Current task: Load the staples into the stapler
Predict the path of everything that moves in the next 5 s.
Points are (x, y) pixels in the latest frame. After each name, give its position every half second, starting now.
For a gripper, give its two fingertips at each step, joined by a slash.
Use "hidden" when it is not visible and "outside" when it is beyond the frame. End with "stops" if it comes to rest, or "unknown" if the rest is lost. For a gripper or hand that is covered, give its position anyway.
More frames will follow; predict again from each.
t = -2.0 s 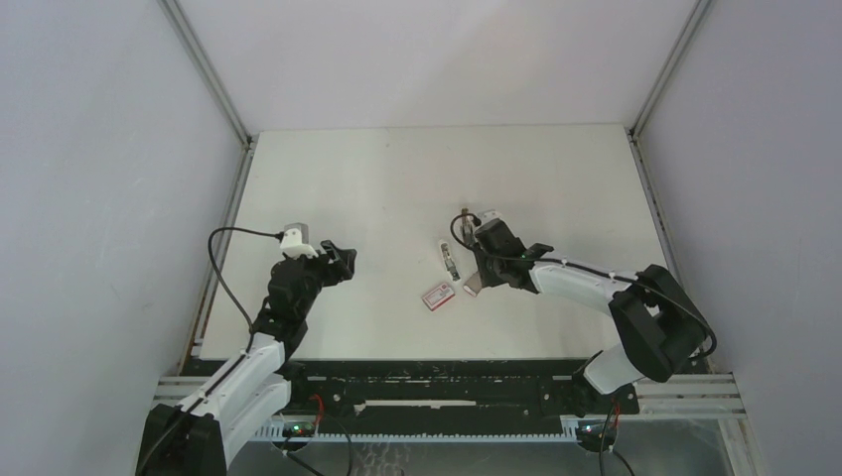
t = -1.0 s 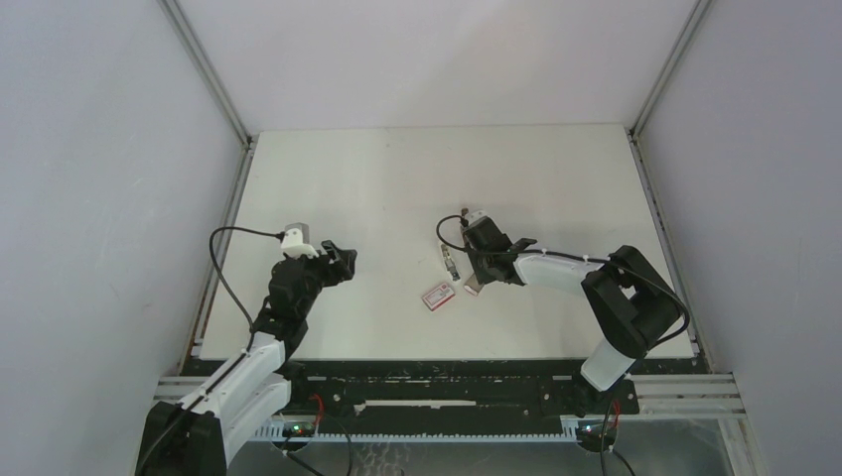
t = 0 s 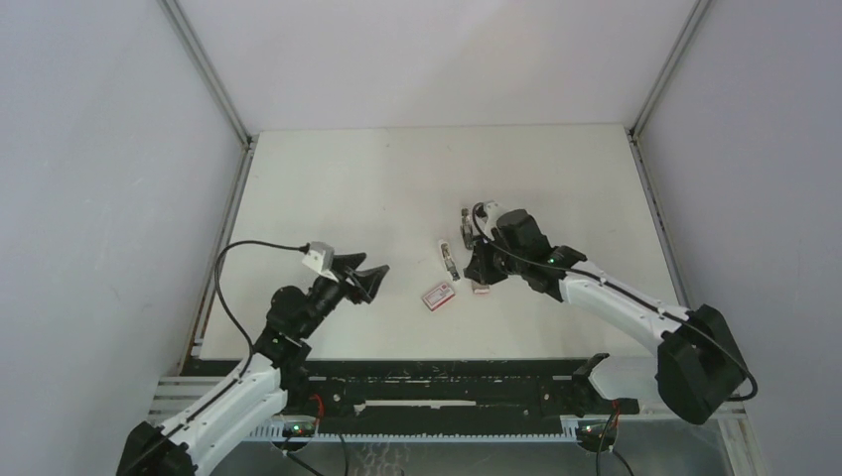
robot's left gripper: (367, 254)/(387, 265) (418, 284)/(431, 309) (432, 284)/(442, 305) (438, 285)/(445, 301) (441, 289)/(446, 301) (444, 295)/(446, 300) (443, 293)/(445, 297) (419, 299)/(421, 301) (395, 333)/(397, 334) stops
robot's right gripper: (466, 273)/(469, 272) (450, 290)/(451, 290) (448, 296)/(449, 296) (446, 299)/(446, 298) (444, 300)/(445, 300) (443, 300)/(444, 299) (443, 300)/(445, 298) (456, 291)/(462, 289) (465, 298)/(474, 295) (467, 303)/(475, 299) (467, 307)/(476, 303)

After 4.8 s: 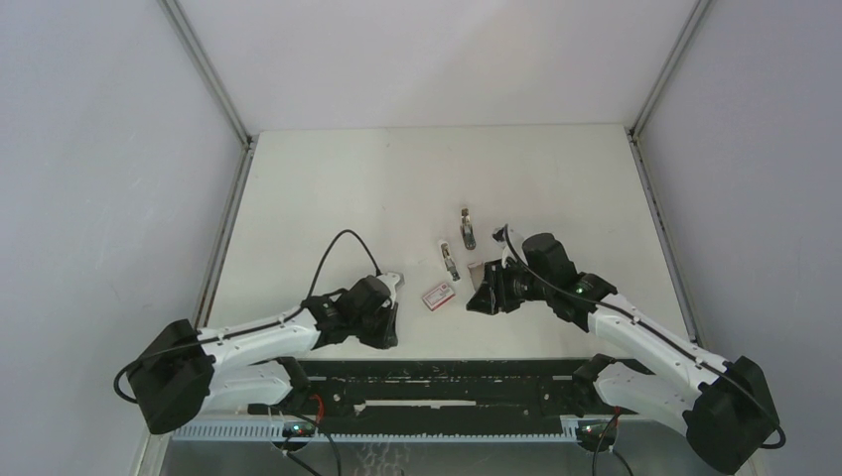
robot's left gripper: (393, 340)/(395, 341) (389, 335)/(403, 339) (395, 338)/(408, 343) (412, 332)/(424, 337) (387, 319)/(407, 324) (389, 335)/(408, 338) (395, 337)/(412, 340) (400, 338)/(416, 342) (382, 291)/(400, 291) (335, 264)/(358, 259) (332, 270)/(358, 266)
robot's right gripper: (468, 307)/(476, 303) (467, 307)/(476, 304) (467, 308)/(475, 304) (466, 306)/(475, 303) (456, 310)/(471, 307) (456, 303)/(471, 301) (456, 303)/(471, 301) (457, 303)/(473, 302) (427, 303)/(442, 300) (403, 330)/(418, 328) (399, 331)/(410, 330)

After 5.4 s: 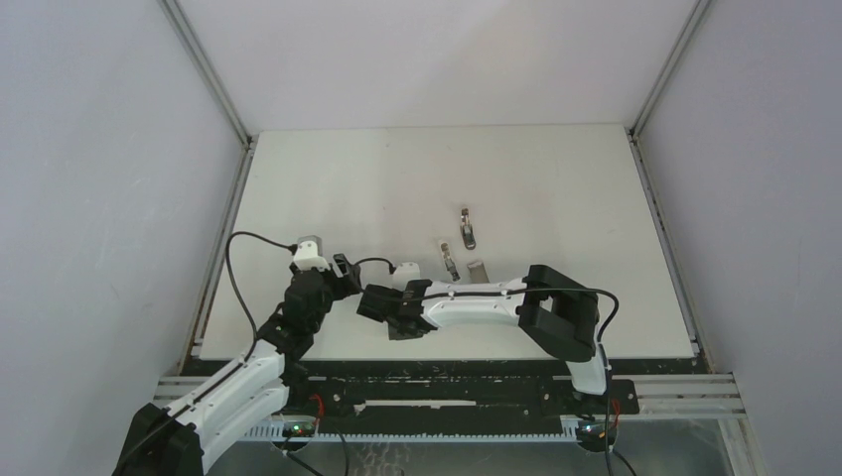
robot's right gripper: (401, 332)/(408, 331) (401, 333)/(406, 332) (405, 326)/(409, 326) (475, 264)/(479, 263) (480, 246)/(484, 245) (470, 235)/(473, 234) stops

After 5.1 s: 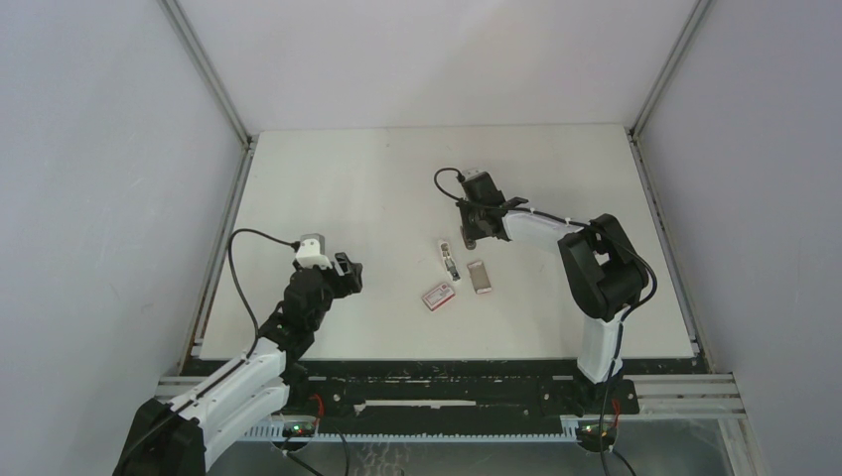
small grey metal stapler: (467, 229) (467, 229) (467, 229) (467, 229) (467, 229) (467, 229) (468, 230) (468, 232) (473, 245) (475, 253) (476, 258)
cardboard staple tray: (479, 276) (479, 276) (479, 276) (479, 276) (479, 276) (479, 276) (479, 276) (479, 276) (480, 281) (481, 289) (482, 293)
robot's left gripper: (334, 267)/(359, 264) (334, 267)/(359, 264) (334, 266)/(359, 264) (334, 266)/(359, 264) (335, 267)/(360, 264) (336, 267)/(360, 264) (339, 264)/(363, 263) (382, 247)/(400, 251) (438, 222)/(452, 229) (467, 229)/(478, 237) (468, 234)/(478, 242)
robot's right gripper: (469, 232)/(472, 231) (469, 232)/(472, 232) (470, 233)/(473, 232) (471, 232)/(474, 231) (471, 233)/(473, 232) (473, 233)/(475, 232) (472, 234)/(474, 233) (472, 240)/(474, 240) (483, 264)/(485, 264) stops

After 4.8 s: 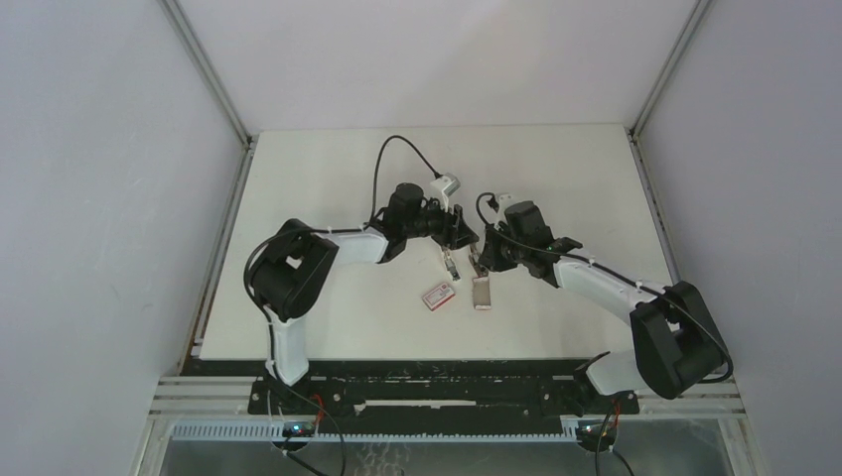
robot's left gripper: (468, 230)/(479, 238) (471, 239)/(478, 244) (475, 242)/(478, 245) stops

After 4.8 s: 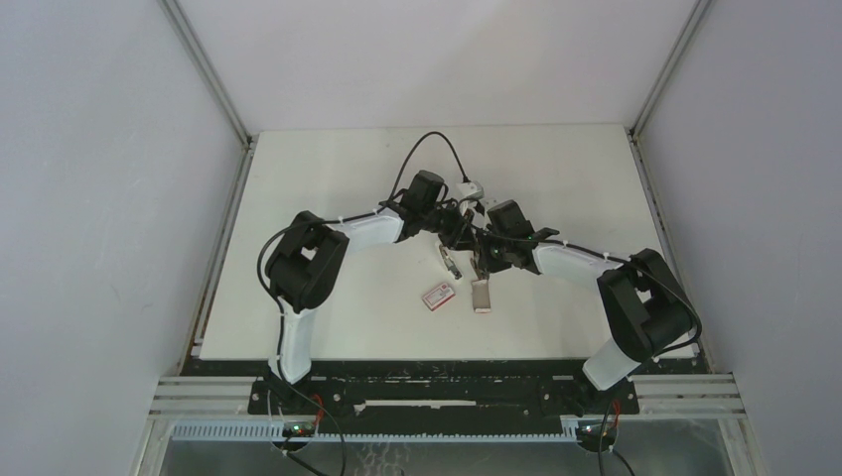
robot's left gripper: (477, 245)/(479, 248) (477, 245)/(478, 248) (476, 246)/(478, 249) (476, 246)/(478, 249) (476, 245)/(478, 249) (476, 245)/(478, 249) (476, 245)/(478, 248) (470, 244)/(473, 246) (467, 248)/(471, 250) (470, 251)/(474, 253) (482, 261)/(493, 267)
robot's right gripper: (480, 266)/(482, 265) (481, 265)/(483, 265) (482, 265)/(484, 265) (483, 265)/(485, 265) (483, 265)/(485, 265) (481, 266)/(487, 264) (480, 264)/(490, 261) (493, 251)/(507, 250) (486, 266)/(498, 269) (482, 270)/(491, 273) (489, 266)/(499, 269)

